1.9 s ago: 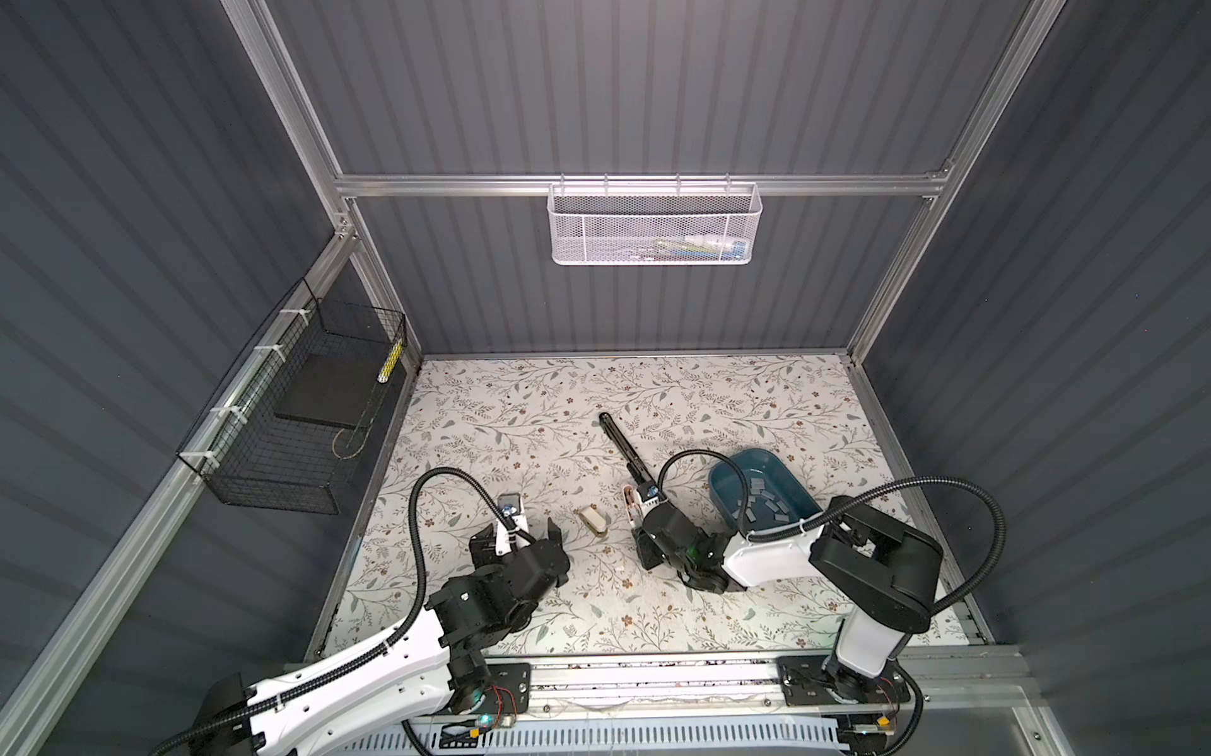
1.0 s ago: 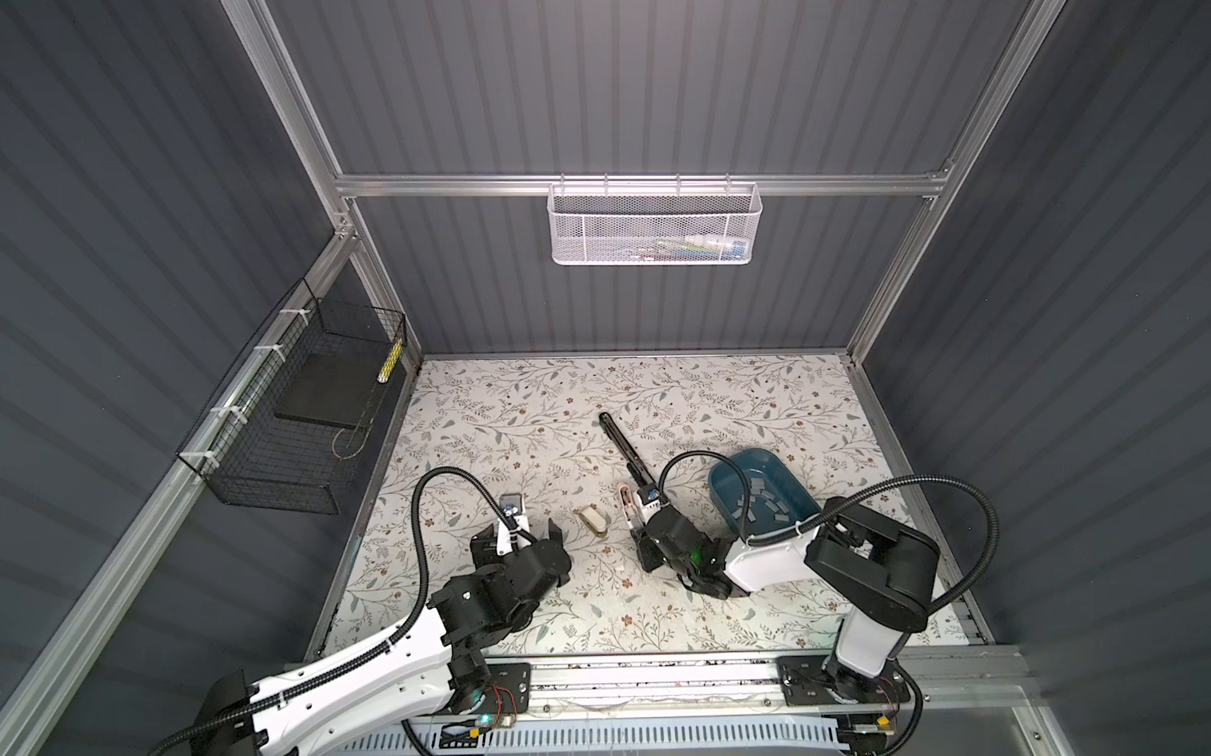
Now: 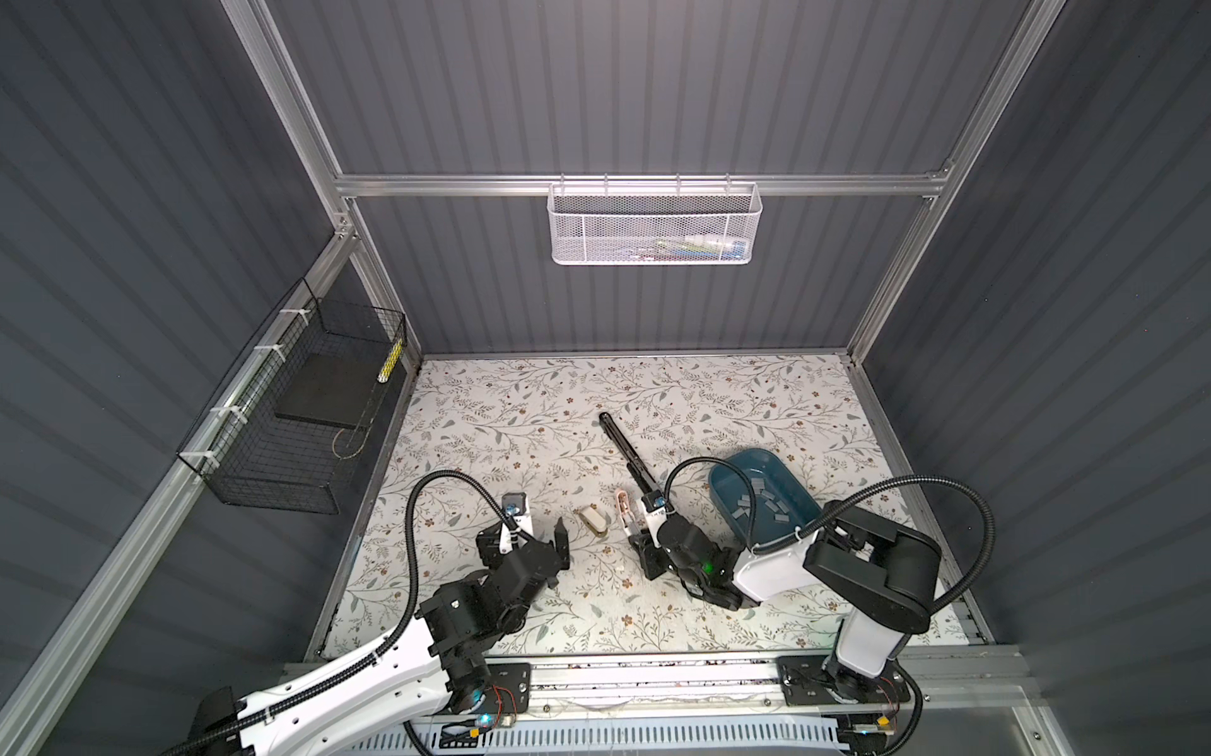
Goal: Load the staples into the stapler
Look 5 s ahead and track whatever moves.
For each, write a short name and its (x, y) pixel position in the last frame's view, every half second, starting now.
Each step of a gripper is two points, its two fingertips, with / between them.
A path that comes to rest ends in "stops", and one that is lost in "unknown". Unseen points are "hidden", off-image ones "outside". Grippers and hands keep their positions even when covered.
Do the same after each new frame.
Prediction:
small pink stapler: (628, 516) (626, 521) (625, 524) (628, 527) (631, 533) (630, 535) (627, 536) stops
robot's left gripper: (508, 522)/(561, 521) (552, 493)/(601, 500) (563, 486)/(606, 491) (583, 493)/(623, 502) (590, 510)/(630, 524) (584, 506)/(625, 519) (578, 522)/(616, 527) (583, 533)/(620, 535) (598, 549)/(633, 552) stops

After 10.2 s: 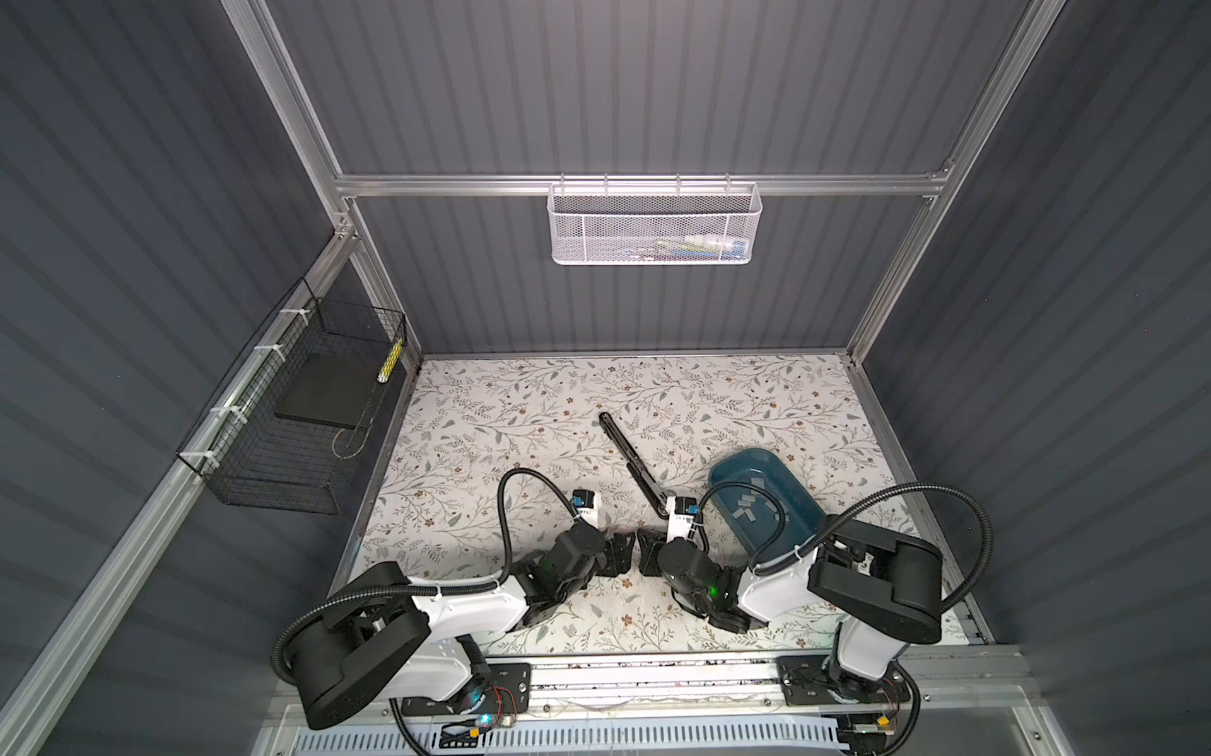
black stapler: (634, 465) (634, 465) (634, 465) (634, 465) (635, 464) (641, 462) (641, 467) (649, 472) stops
robot's left gripper: (601, 534)/(634, 536) (596, 528)/(633, 531) (578, 457)/(622, 454) (580, 459)/(621, 453) (598, 463)/(636, 454) (611, 452)/(645, 437) (624, 429)/(647, 413) (641, 421)/(664, 420) (638, 458)/(661, 463) (631, 463)/(656, 470) (631, 439)/(657, 447)
robot's right gripper: (638, 537)/(643, 537) (640, 531)/(657, 529) (663, 497)/(691, 492) (656, 503)/(680, 496) (654, 496)/(668, 492) (654, 494)/(660, 493) (653, 500)/(659, 499) (657, 501)/(663, 499) (660, 505)/(667, 503) (659, 514)/(677, 507) (662, 479)/(673, 476)

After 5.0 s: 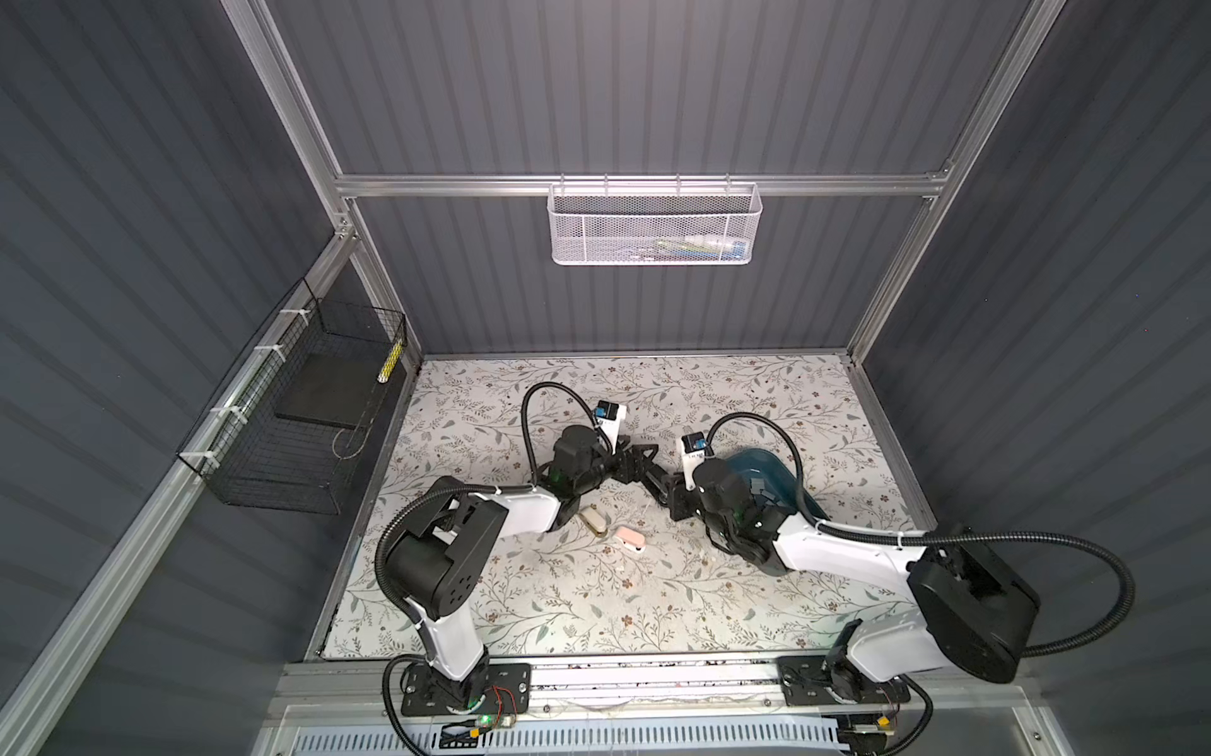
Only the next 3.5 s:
robot's left gripper: (631, 439)/(657, 448) (634, 449)/(662, 458) (632, 437)/(662, 446) (638, 465)/(667, 475) (618, 455)/(657, 465) (449, 446)/(499, 435) (451, 483)/(496, 473) (466, 456)/(511, 452)
robot's right gripper: (662, 479)/(673, 476) (660, 475)/(666, 474) (668, 462)/(676, 461) (667, 482)/(668, 482) (663, 474)/(705, 476) (819, 439)/(868, 456) (798, 451)/(845, 461) (800, 445)/(846, 455)

